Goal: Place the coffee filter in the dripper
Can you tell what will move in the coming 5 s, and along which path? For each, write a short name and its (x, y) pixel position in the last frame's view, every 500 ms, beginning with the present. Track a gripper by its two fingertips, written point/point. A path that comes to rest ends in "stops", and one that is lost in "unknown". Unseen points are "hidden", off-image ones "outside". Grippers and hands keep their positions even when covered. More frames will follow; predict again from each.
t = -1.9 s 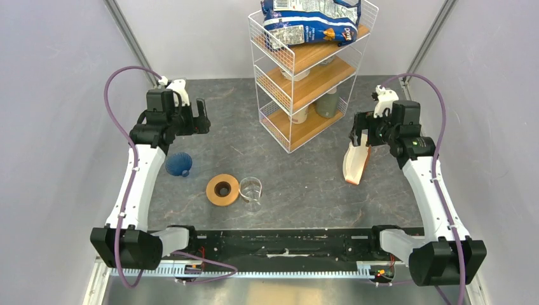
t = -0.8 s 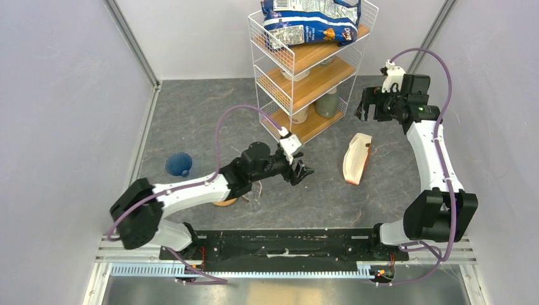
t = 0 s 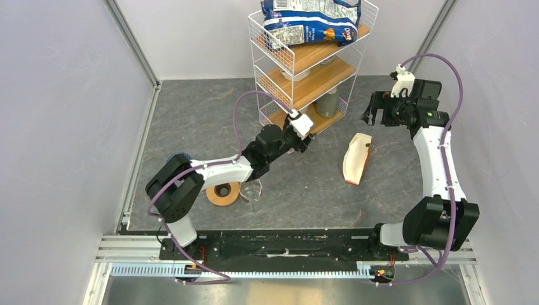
white wire rack with wooden shelves: (309, 72) (307, 67) (300, 61) (294, 58) stops
clear glass carafe: (250, 190) (250, 190) (250, 190) (250, 190) (250, 190) (250, 190) (250, 190) (250, 190) (251, 189) (256, 181) (271, 167)
robot's left gripper: (306, 121)/(317, 133) (302, 108)/(312, 119) (277, 93)/(287, 102) (265, 83)/(276, 92) (271, 94)/(286, 112) (219, 159)/(232, 175) (221, 174)/(227, 186) (228, 194)/(231, 206) (240, 188)/(244, 201) (245, 182)/(251, 193) (258, 175)/(267, 184)
robot's right gripper: (363, 117)/(385, 116) (363, 118)/(385, 117) (362, 118)/(384, 118) (360, 119)/(381, 118) (357, 121)/(377, 119) (350, 145)/(368, 138) stops

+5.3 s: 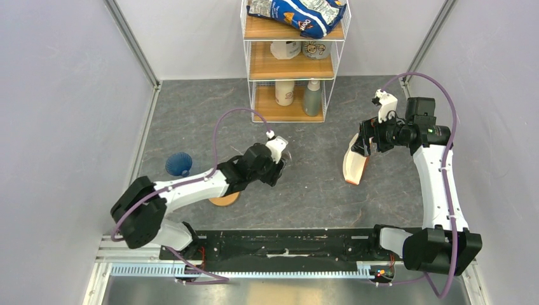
wooden ring holder: (222, 190) (222, 190) (222, 190) (222, 190) (222, 190) (222, 190) (222, 190) (224, 186) (239, 159) (273, 144) (287, 136)
robot's left gripper: (269, 165)/(280, 173) (275, 157)/(289, 166) (247, 165)/(258, 184) (221, 169)/(225, 182) (218, 167)/(220, 175) (219, 173)/(220, 179) (219, 181)/(220, 185) (222, 182)/(222, 182) (227, 156)/(227, 156) (268, 143)/(268, 143) (277, 133)/(277, 132)
robot's right gripper: (353, 148)/(372, 140) (352, 148)/(371, 140) (348, 148)/(366, 141) (345, 146)/(364, 140) (346, 148)/(364, 141) (348, 151)/(367, 143) (350, 150)/(368, 141) (349, 149)/(368, 141) (345, 144)/(363, 140) (320, 135)/(331, 141) (306, 136)/(310, 140)

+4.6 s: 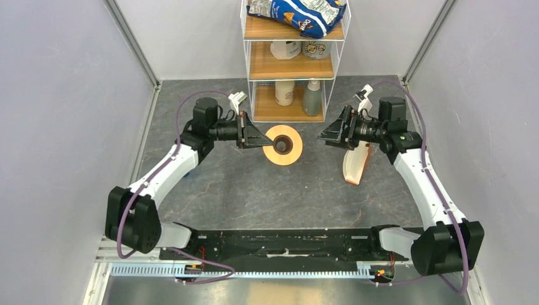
wooden ring holder: (282, 145) (288, 133) (289, 136) (287, 139) (289, 137) (289, 140) (289, 143) (288, 145) stops
robot's left gripper: (271, 142)/(271, 142) (277, 133)/(277, 133) (278, 136)/(278, 136) (275, 144)/(276, 141) (273, 146)/(274, 144) (274, 145)/(275, 145) (275, 149)/(275, 148) (275, 152)/(275, 151) (273, 151)/(274, 150) (273, 150)/(273, 149) (269, 154)/(272, 150)
robot's right gripper: (317, 136)/(326, 142) (305, 135)/(308, 138) (303, 138)/(303, 138) (300, 141)/(300, 141) (303, 137)/(303, 137) (303, 141)/(303, 141) (302, 143)/(303, 143) (301, 146)/(302, 147) (299, 146)/(300, 147) (297, 146)/(301, 149) (296, 146)/(303, 151)

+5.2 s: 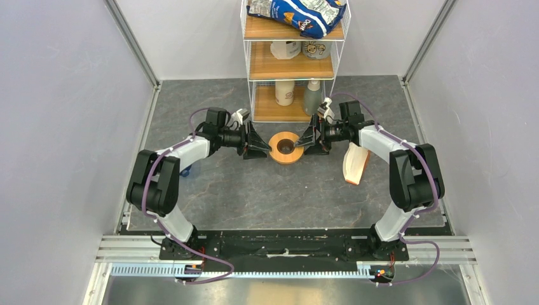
blue ribbed dripper cone: (179, 164) (179, 164) (179, 164) (179, 164) (179, 164) (181, 162) (207, 137) (270, 127) (284, 137) stops
robot's left gripper: (267, 155)/(271, 149) (252, 151)/(261, 145) (192, 146)/(210, 144) (157, 163)/(174, 158) (158, 164)/(169, 160) (171, 167)/(171, 167) (197, 138)/(197, 138) (260, 125)/(260, 125) (274, 133)/(274, 133) (277, 136)/(277, 136) (277, 136)/(278, 136)
robot's right gripper: (295, 146)/(304, 153) (303, 141)/(313, 145) (314, 147)/(327, 143) (316, 147)/(330, 141) (316, 147)/(329, 141) (315, 145)/(329, 139) (317, 137)/(332, 131) (324, 132)/(342, 127) stops

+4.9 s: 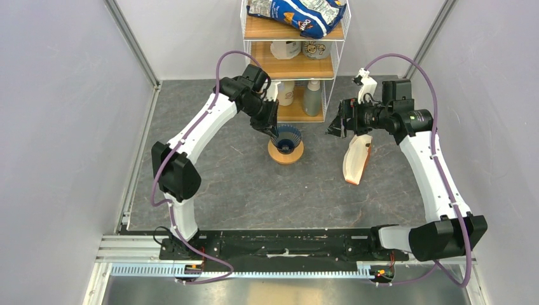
robot's left gripper: (277, 136)/(278, 136) (265, 130)/(282, 131) (252, 121)/(263, 117) (269, 134)/(273, 132) (272, 134)/(275, 133) (274, 136)/(276, 135) stops
robot's right gripper: (326, 131)/(343, 127) (325, 130)/(342, 126) (315, 130)/(328, 130) (307, 133)/(314, 134) (302, 135)/(306, 136) (301, 136)/(304, 136) stops

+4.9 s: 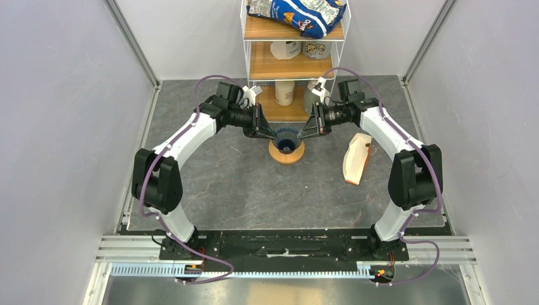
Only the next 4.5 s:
robot's left gripper: (276, 138)/(276, 138) (275, 138)/(276, 138) (274, 140)/(278, 138) (272, 139)/(278, 138) (272, 144)/(276, 143) (275, 145)/(277, 144) (273, 141)/(279, 139) (246, 117)/(255, 116) (240, 121)/(250, 120) (238, 123)/(248, 122)
robot's right gripper: (298, 137)/(300, 137) (298, 137)/(300, 137) (298, 137)/(302, 138) (298, 139)/(303, 140) (296, 144)/(300, 144) (296, 145)/(299, 145) (295, 140)/(302, 139) (331, 132)/(339, 130) (353, 152)/(357, 152) (352, 153)/(356, 152)

